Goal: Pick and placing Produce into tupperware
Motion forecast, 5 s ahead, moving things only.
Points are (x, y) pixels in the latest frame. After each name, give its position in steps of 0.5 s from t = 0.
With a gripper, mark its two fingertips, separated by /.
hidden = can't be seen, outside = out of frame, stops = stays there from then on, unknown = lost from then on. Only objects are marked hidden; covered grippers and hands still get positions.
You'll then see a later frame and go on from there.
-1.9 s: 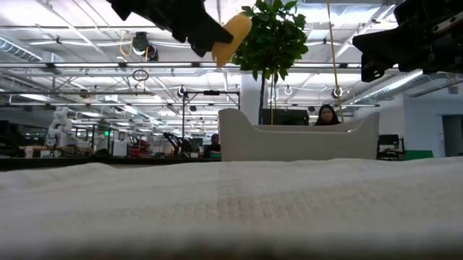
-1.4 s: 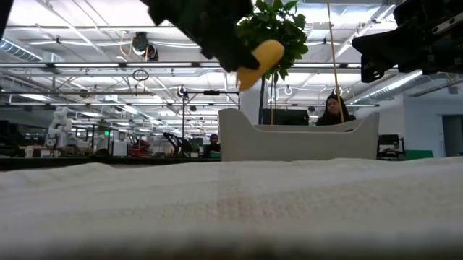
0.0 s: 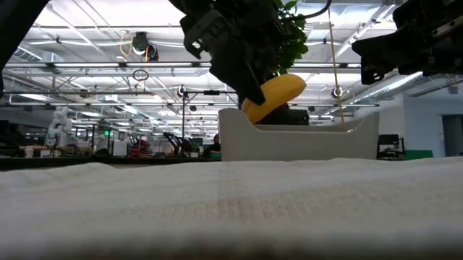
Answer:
yellow toy banana: (273, 97) (278, 105) (278, 125) hidden hidden hidden hidden hidden hidden hidden hidden
gray plastic container: (299, 139) (299, 139) (294, 139) (288, 139) stops
robot's left gripper: (271, 109)/(261, 103) (274, 123)/(264, 117) (271, 148)/(261, 144) (269, 155)/(258, 153) (273, 156)/(257, 153) (280, 115)/(265, 112) (269, 80)/(268, 80) (237, 12)/(237, 11) outside (161, 13)/(161, 13) (146, 51)/(146, 51)
robot's right gripper: (355, 52)/(355, 52) (354, 54)/(354, 54) (354, 56)/(354, 56) (354, 56)/(354, 56) (354, 56)/(354, 56) (354, 56)/(354, 56) (354, 55)/(354, 55) (354, 56)/(354, 56) (349, 44)/(349, 44) (354, 41)/(354, 41) (354, 54)/(354, 54)

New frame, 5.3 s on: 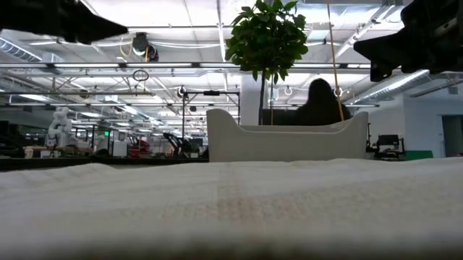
robot's left gripper: (130, 32)/(130, 32) (119, 45)/(119, 45) (117, 55)/(117, 55) (118, 60)/(118, 60) (124, 66)/(124, 66) stops
robot's right gripper: (356, 52)/(356, 52) (356, 58)/(356, 58) (358, 68)/(358, 68) (355, 67)/(355, 67) (348, 71)/(348, 71) stops

